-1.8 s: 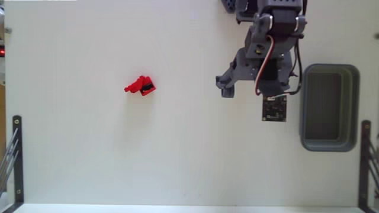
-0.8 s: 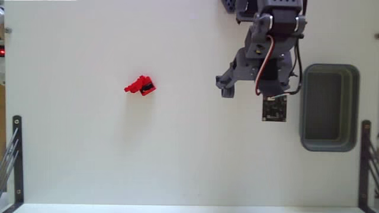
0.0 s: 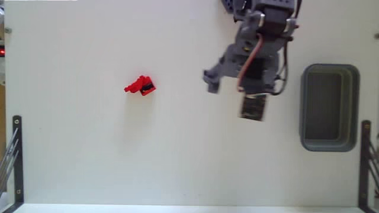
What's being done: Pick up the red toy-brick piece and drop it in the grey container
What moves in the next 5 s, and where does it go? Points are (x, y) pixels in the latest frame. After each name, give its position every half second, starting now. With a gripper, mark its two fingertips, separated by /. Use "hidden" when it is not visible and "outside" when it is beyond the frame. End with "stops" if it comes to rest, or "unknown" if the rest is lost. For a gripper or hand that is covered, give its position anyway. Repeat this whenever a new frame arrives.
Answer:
gripper: (245, 91)/(252, 44) (221, 85)/(240, 42) (202, 75)/(230, 39) (188, 65)/(223, 34) (183, 60)/(220, 32) (182, 59)/(219, 32) (177, 65)/(215, 37) (167, 76)/(205, 47) (161, 75)/(200, 48) (151, 85)/(191, 57) (142, 94)/(182, 66)

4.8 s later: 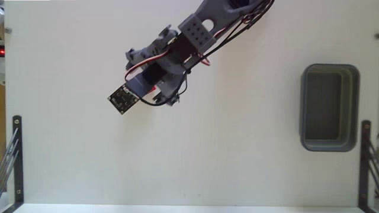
gripper: (145, 91)/(185, 62) (140, 96)/(180, 68) (140, 97)/(179, 68) (139, 98)/(177, 71) stops

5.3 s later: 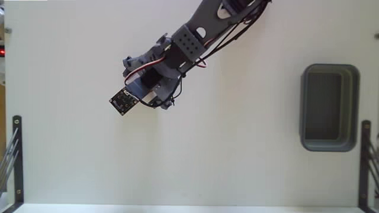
gripper: (141, 98)/(175, 73) (141, 98)/(174, 74) (141, 98)/(172, 76) (140, 98)/(170, 77) (140, 99)/(168, 79) (140, 99)/(166, 80) (140, 99)/(164, 82) (140, 99)/(162, 83) (139, 99)/(159, 85) (139, 100)/(157, 87) (139, 100)/(155, 88)

